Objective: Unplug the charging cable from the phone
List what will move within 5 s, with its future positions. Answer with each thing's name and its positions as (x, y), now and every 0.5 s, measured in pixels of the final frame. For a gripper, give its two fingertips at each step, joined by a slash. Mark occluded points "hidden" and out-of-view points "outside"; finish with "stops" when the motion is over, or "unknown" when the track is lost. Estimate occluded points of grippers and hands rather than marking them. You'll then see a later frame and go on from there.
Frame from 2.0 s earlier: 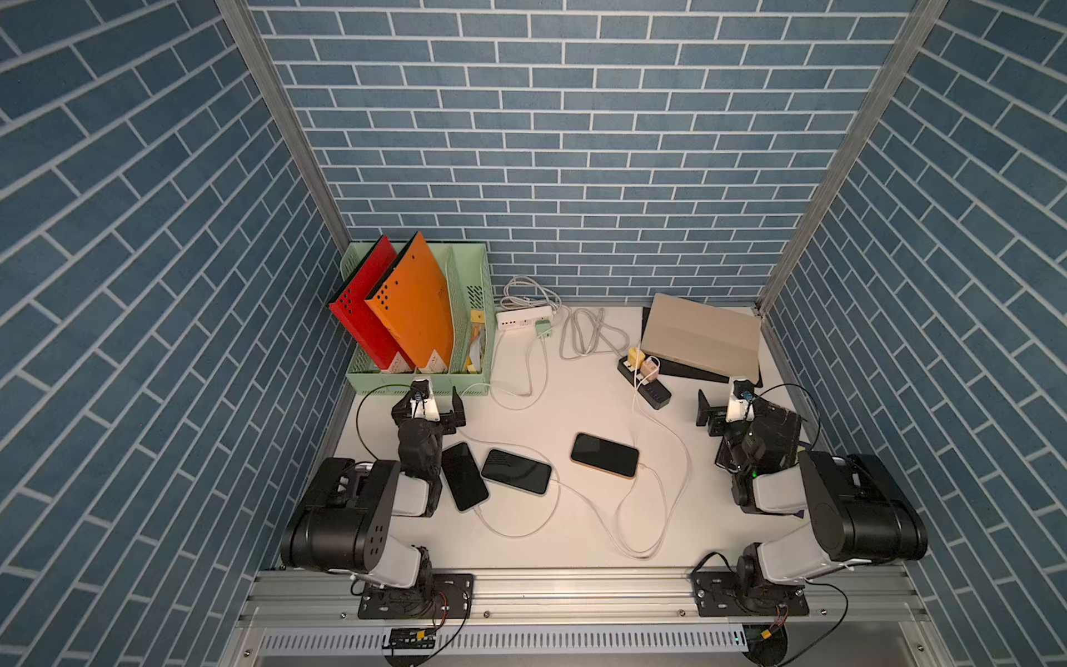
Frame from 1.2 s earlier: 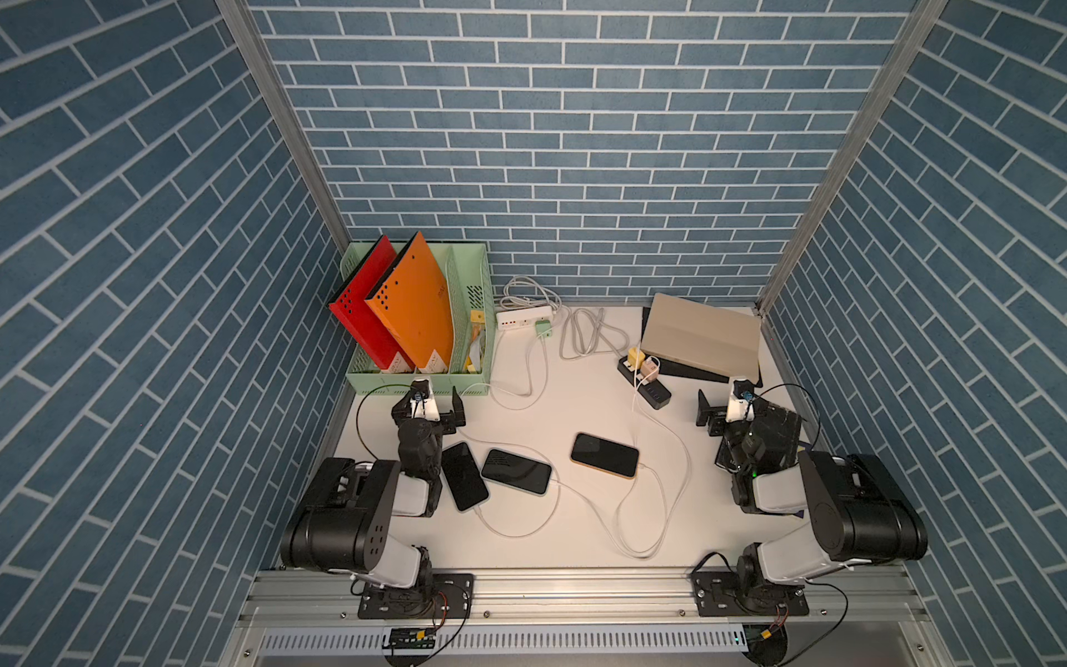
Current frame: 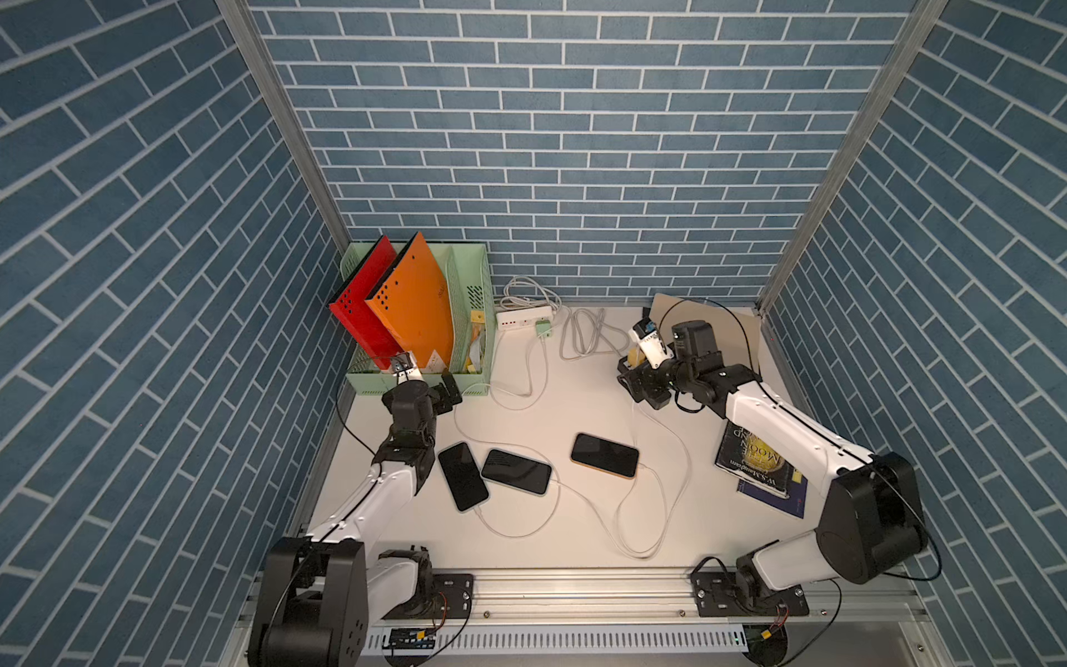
phone in orange case: (605, 455) (605, 455) (605, 455) (605, 455) (605, 455) (603, 457) (598, 452) (582, 420) (567, 407) stops
thin white charging cable: (638, 485) (638, 485) (638, 485) (638, 485) (638, 485) (638, 485) (637, 483) (625, 471) (610, 467) stops
robot's left gripper: (405, 384)/(447, 371) (409, 388)/(451, 375) (409, 389)/(451, 377) (408, 391)/(450, 378) (409, 393)/(450, 380) (409, 393)/(450, 380) (409, 385)/(451, 371) (428, 369)/(468, 359) (467, 371)/(500, 366) (521, 383)/(544, 389) (559, 396)/(575, 411)
robot's right gripper: (619, 379)/(650, 358) (588, 437)/(609, 405) (592, 458)/(608, 424) (587, 467)/(602, 431) (588, 476)/(602, 439) (589, 474)/(600, 444) (584, 463)/(597, 435) (564, 425)/(582, 405) (554, 401)/(569, 395) (561, 396)/(566, 394) (566, 393)/(565, 389)

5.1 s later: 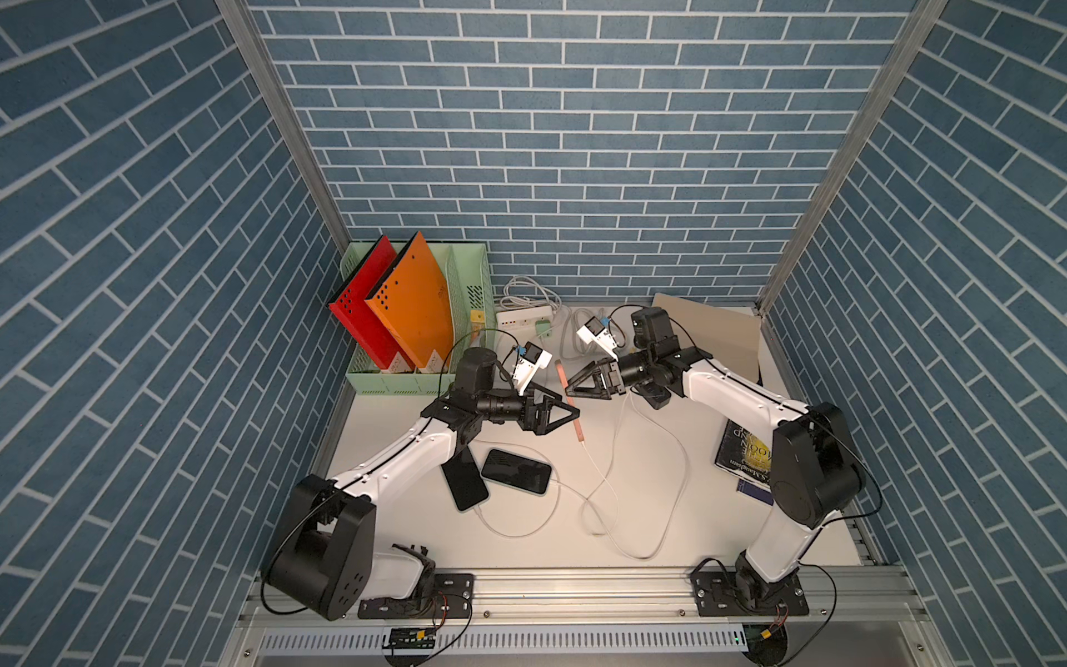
phone in orange case: (570, 402) (572, 397) (570, 392) (570, 392) (575, 390) (563, 377) (552, 364) (542, 355) (543, 355) (544, 355) (557, 374)
robot's left gripper: (562, 399)/(578, 413) (568, 401)/(582, 417) (573, 402)/(583, 419) (574, 404)/(583, 419) (574, 401)/(583, 419) (567, 393)/(580, 409) (550, 371)/(567, 383) (544, 366)/(561, 374) (543, 365)/(560, 373) (547, 369)/(562, 378) (559, 385)/(571, 401)
robot's right gripper: (567, 391)/(565, 388) (568, 385)/(565, 383) (569, 380)/(563, 377) (569, 381)/(563, 378) (579, 383)/(571, 376) (585, 390)/(579, 383) (579, 400)/(587, 386) (567, 417)/(573, 406) (562, 421)/(566, 415) (569, 396)/(574, 383) (569, 381)/(567, 364)

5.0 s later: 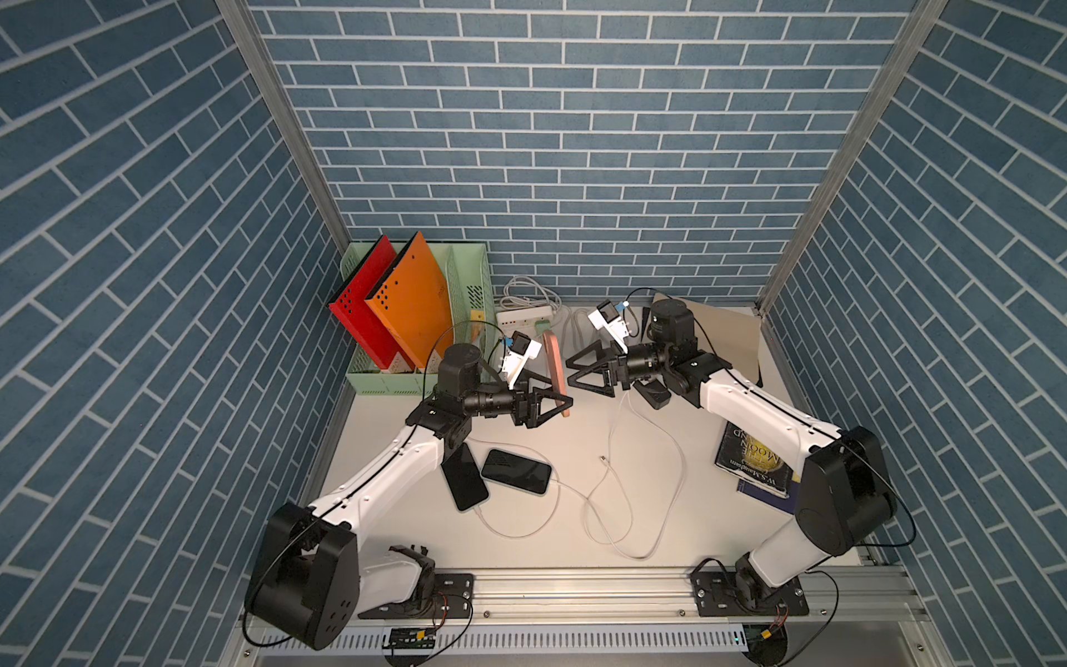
phone in orange case: (557, 374) (562, 384) (563, 387) (563, 385) (567, 383) (574, 400) (588, 418) stops
robot's left gripper: (559, 385)/(571, 401) (564, 394)/(575, 412) (565, 395)/(575, 413) (562, 389)/(578, 410) (505, 368)/(534, 376) (463, 371)/(501, 367) (452, 375)/(491, 367) (441, 375)/(482, 367) (432, 378)/(474, 368) stops
robot's right gripper: (569, 381)/(567, 364) (565, 384)/(560, 368) (560, 385)/(555, 373) (560, 384)/(555, 371) (556, 378)/(570, 373) (558, 402)/(585, 393) (574, 423)/(601, 410) (572, 426)/(603, 411) (534, 432)/(560, 407) (506, 468)/(524, 439) (501, 481)/(517, 451)

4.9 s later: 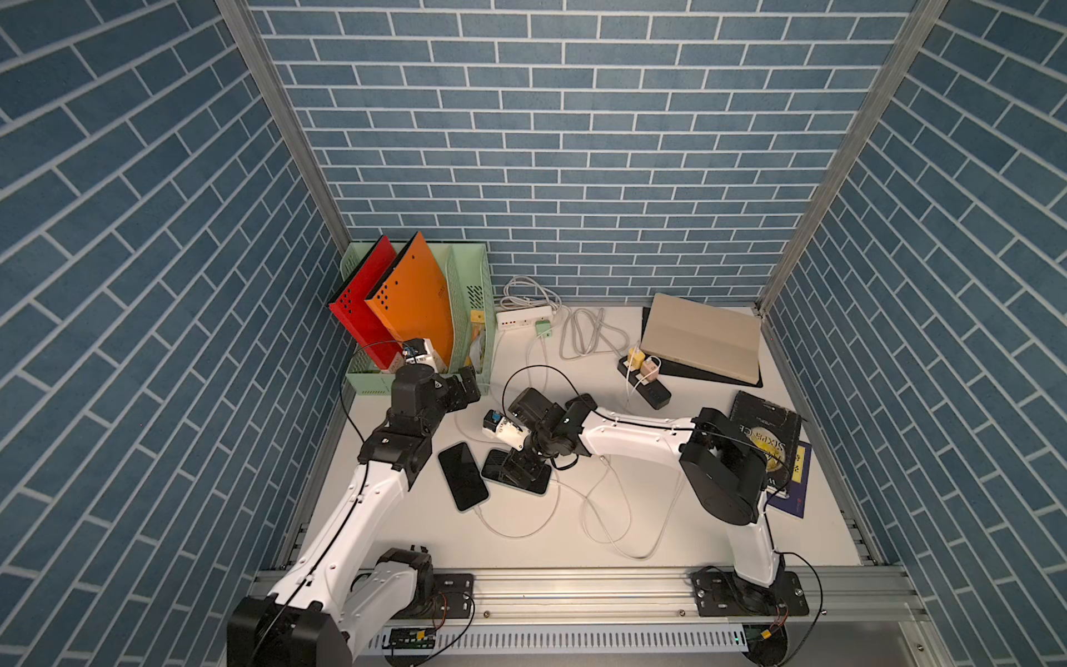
robot's right gripper: (501, 480)/(517, 451) (504, 484)/(518, 457) (501, 489)/(517, 458) (500, 488)/(516, 455) (500, 481)/(511, 459) (502, 456)/(515, 434) (499, 479)/(518, 447) (501, 487)/(521, 454) (504, 491)/(524, 456) (508, 489)/(522, 459) (510, 480)/(526, 451)

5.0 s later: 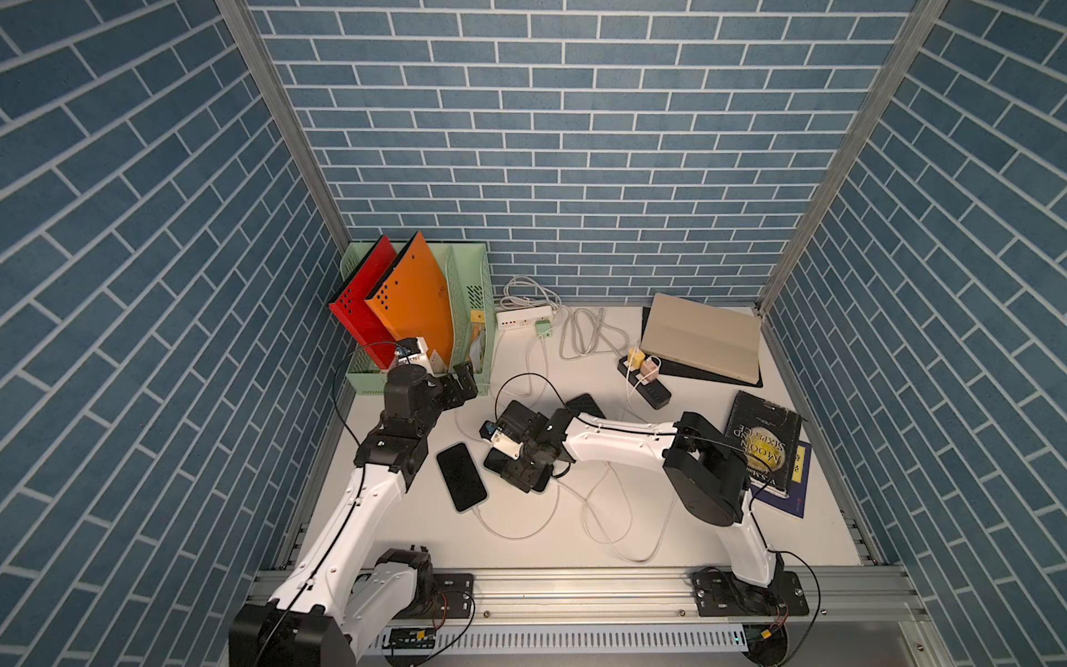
phone in pale green case: (518, 467) (532, 415) (542, 387) (547, 370) (553, 369) (548, 371) (544, 374) (542, 375) (542, 375) (542, 367) (542, 365)
white charging cable: (638, 479) (635, 470) (631, 462) (626, 457) stops
robot's left gripper: (430, 377)/(471, 364) (457, 364)/(492, 360) (491, 364)/(517, 369) (522, 374)/(539, 387) (544, 378)/(557, 395) (552, 385)/(564, 404) (553, 385)/(565, 404) (553, 386)/(563, 400) (549, 385)/(563, 398) (549, 378)/(563, 391) (549, 376)/(564, 389)
robot's right gripper: (510, 480)/(526, 451) (520, 421)/(540, 406) (535, 384)/(547, 383) (546, 365)/(544, 363) (555, 369)/(545, 363) (547, 374)/(540, 367) (543, 377)/(537, 369) (543, 379)/(537, 369) (548, 389)/(547, 371) (561, 417)/(563, 393) (554, 428)/(555, 415)

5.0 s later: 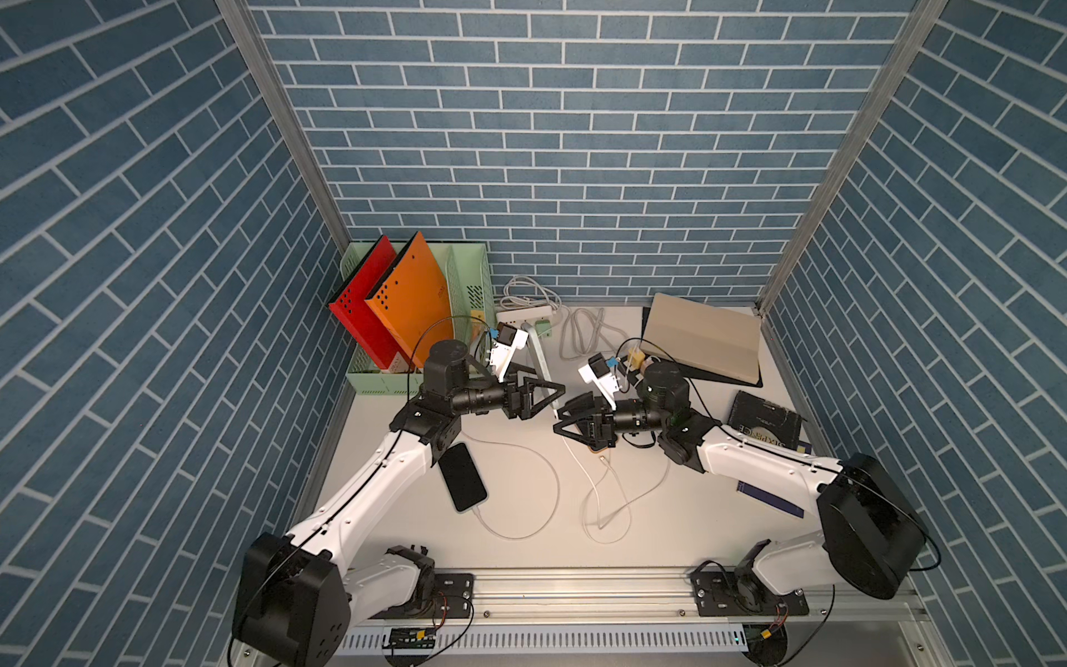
robot's right gripper: (554, 428)/(555, 415) (552, 429)/(552, 427) (553, 433)/(553, 432) (552, 434)/(552, 433) (557, 439)/(558, 439) (554, 437)/(568, 431) (559, 403)/(570, 394) (568, 375)/(566, 360) (559, 381)/(552, 362) (545, 390)/(537, 371) (544, 388)/(537, 373)

